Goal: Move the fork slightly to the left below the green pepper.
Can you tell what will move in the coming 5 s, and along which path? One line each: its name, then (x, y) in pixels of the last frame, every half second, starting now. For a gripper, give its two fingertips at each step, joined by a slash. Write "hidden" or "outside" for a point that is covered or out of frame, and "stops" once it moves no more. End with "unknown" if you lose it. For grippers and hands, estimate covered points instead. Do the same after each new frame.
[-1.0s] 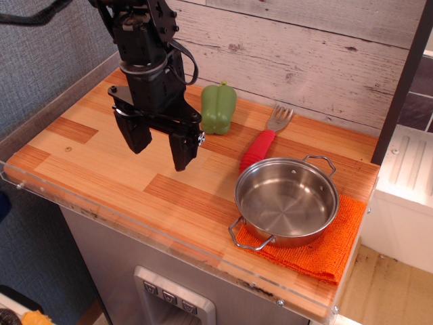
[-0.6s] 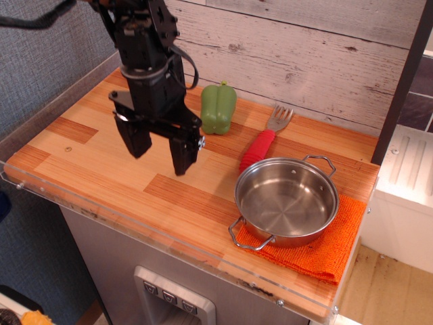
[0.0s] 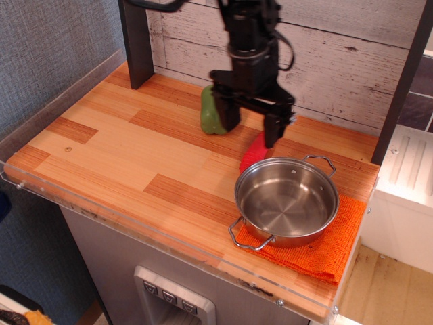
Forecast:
red-handled fork: (265, 141) (265, 141) (265, 141) (262, 139) (246, 131) (192, 111) (131, 135) (119, 148) (115, 152) stops
black robot gripper: (231, 129)/(270, 146) (241, 137)/(278, 153) (246, 148)/(275, 159) (247, 147)/(267, 155) (231, 137)/(250, 146) (173, 119)/(192, 127) (112, 141)/(130, 149) (101, 153)/(117, 161) (98, 156)/(115, 165) (84, 150)/(118, 167) (66, 137)/(105, 156)

